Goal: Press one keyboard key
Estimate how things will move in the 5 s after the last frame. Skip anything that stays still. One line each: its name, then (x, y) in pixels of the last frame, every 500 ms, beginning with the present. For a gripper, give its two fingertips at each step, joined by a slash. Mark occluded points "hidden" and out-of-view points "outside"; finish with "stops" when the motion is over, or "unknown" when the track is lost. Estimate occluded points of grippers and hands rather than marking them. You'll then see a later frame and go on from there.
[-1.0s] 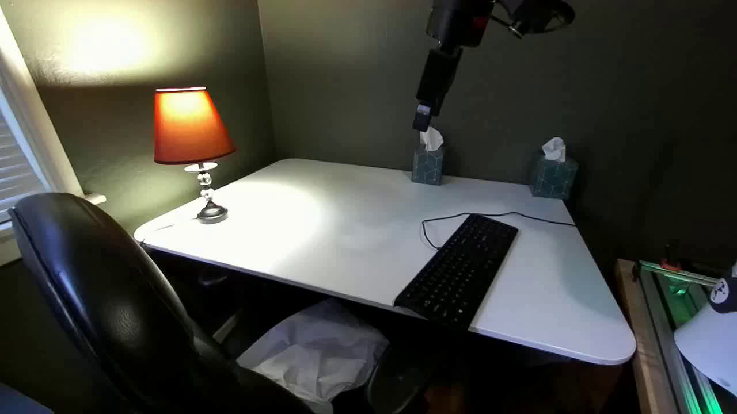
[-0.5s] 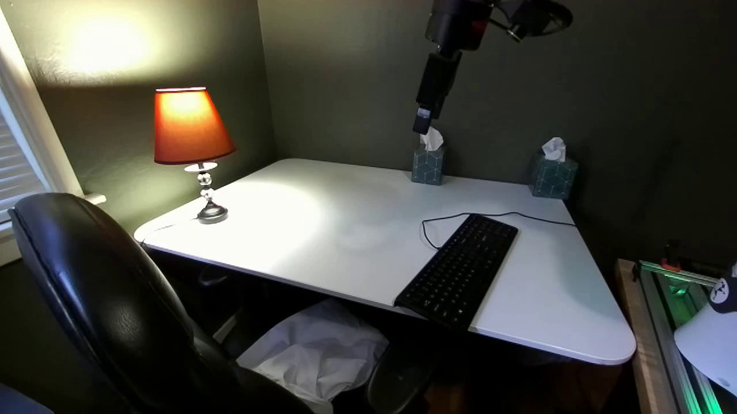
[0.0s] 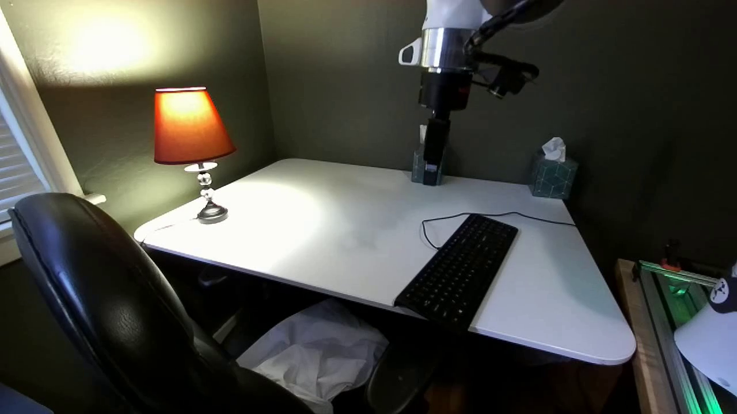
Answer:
gripper: (433, 168)/(429, 184) (439, 214)/(436, 231) (435, 232)/(428, 248) (436, 235)/(429, 251) (428, 253)/(422, 261) (425, 265)/(424, 265) (429, 270)/(428, 270) (428, 274)/(428, 274) (425, 275)/(425, 276) (423, 279)/(422, 279) (422, 281)/(422, 281)

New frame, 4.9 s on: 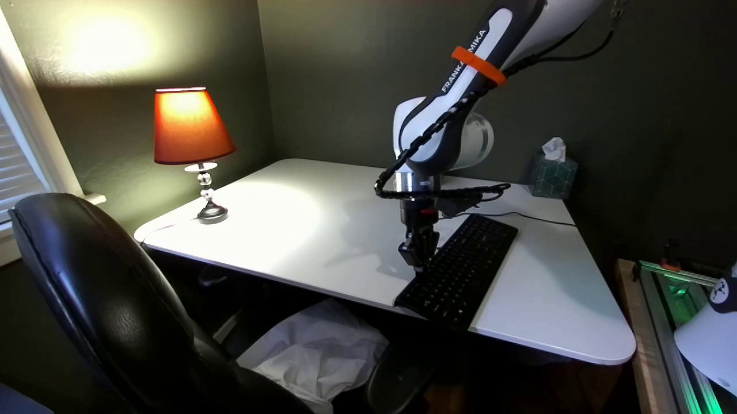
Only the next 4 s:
gripper: (422, 281)/(422, 281) (422, 281)/(422, 281) (422, 281)/(422, 281) (422, 281)/(422, 281) (419, 277)/(418, 277) (419, 265)/(411, 270) (427, 251)/(408, 264) (430, 240)/(408, 254) (435, 231)/(413, 245)

